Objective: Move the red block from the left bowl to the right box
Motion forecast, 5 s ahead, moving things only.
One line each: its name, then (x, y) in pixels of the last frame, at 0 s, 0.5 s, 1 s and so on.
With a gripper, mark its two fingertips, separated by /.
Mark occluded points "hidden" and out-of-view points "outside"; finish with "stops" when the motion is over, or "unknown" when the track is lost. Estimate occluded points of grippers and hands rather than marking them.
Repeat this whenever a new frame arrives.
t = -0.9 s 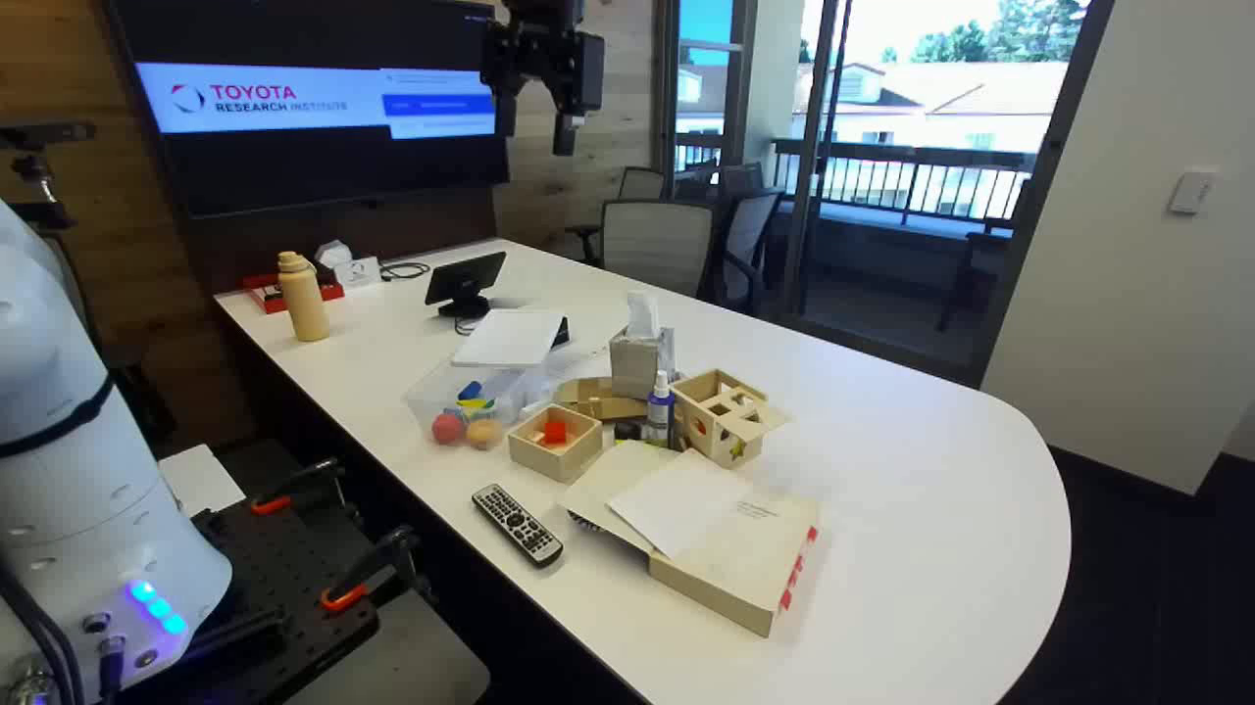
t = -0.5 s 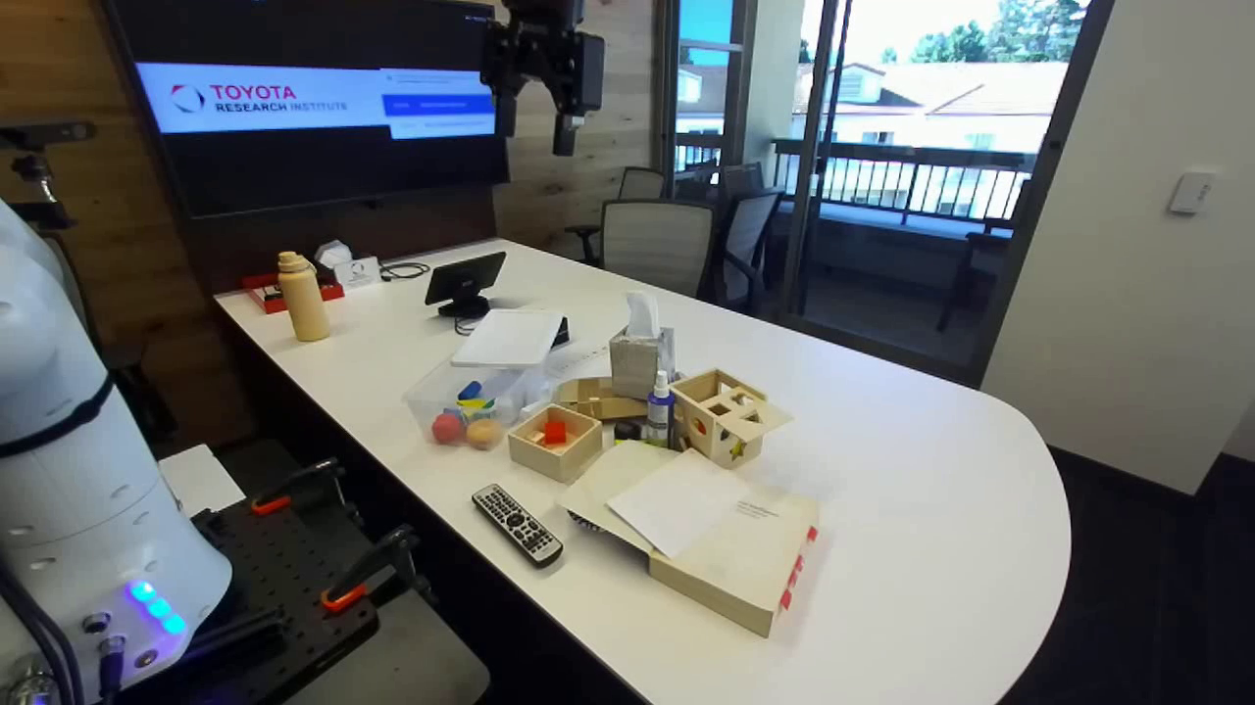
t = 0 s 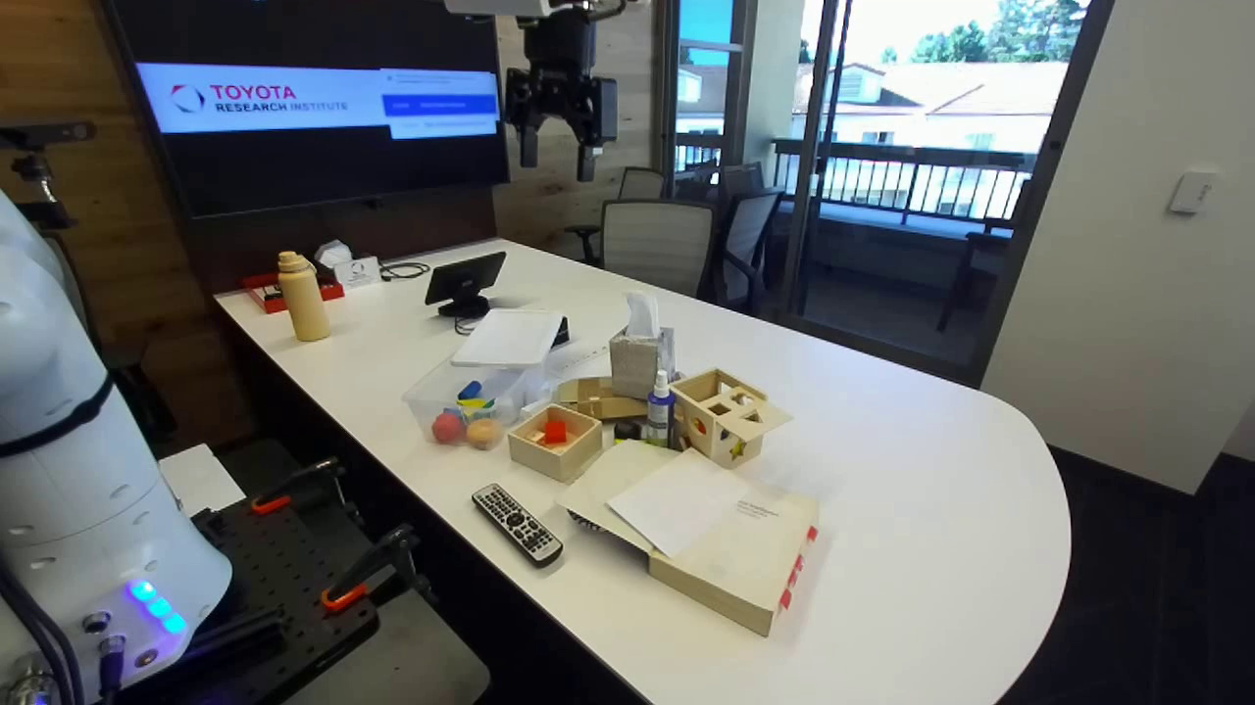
red block: (447, 427) (447, 427) (447, 427) (447, 427) (447, 427) (447, 427) (446, 427) (443, 427) (440, 427) (444, 414) (448, 400)
gripper: (587, 181)/(534, 169) (557, 269)/(511, 260) (506, 348)/(462, 338) (484, 381)/(442, 371) (488, 382)/(446, 374) (486, 391)/(444, 381) (476, 410)/(435, 399) (465, 421)/(425, 409) (455, 425)/(429, 417) (447, 424)/(437, 420) (452, 410)/(443, 407)

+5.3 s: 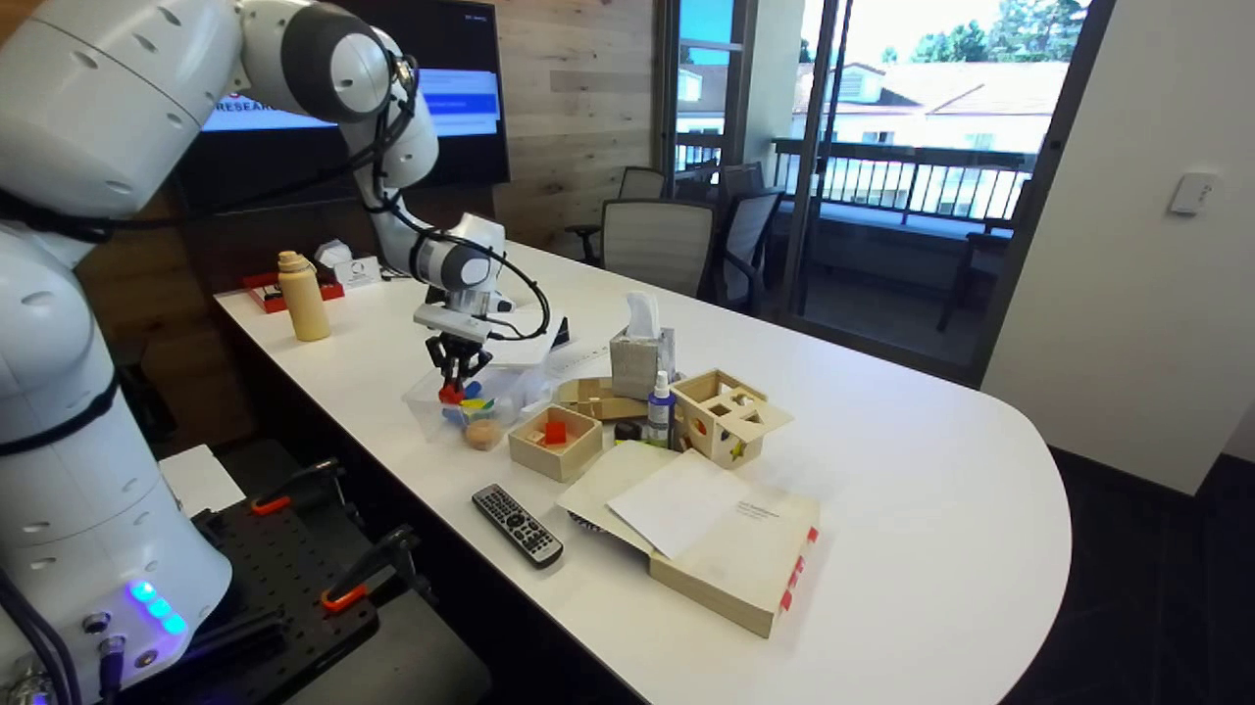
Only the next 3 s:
red block: (451, 392) (501, 376) (551, 360) (571, 392) (576, 416) (578, 428) (578, 431)
gripper: (458, 389)/(449, 386) (490, 352)/(481, 350) (551, 354)/(543, 353) (575, 386)/(567, 384) (579, 412)/(571, 410) (584, 425)/(569, 420) (589, 405)/(554, 394)

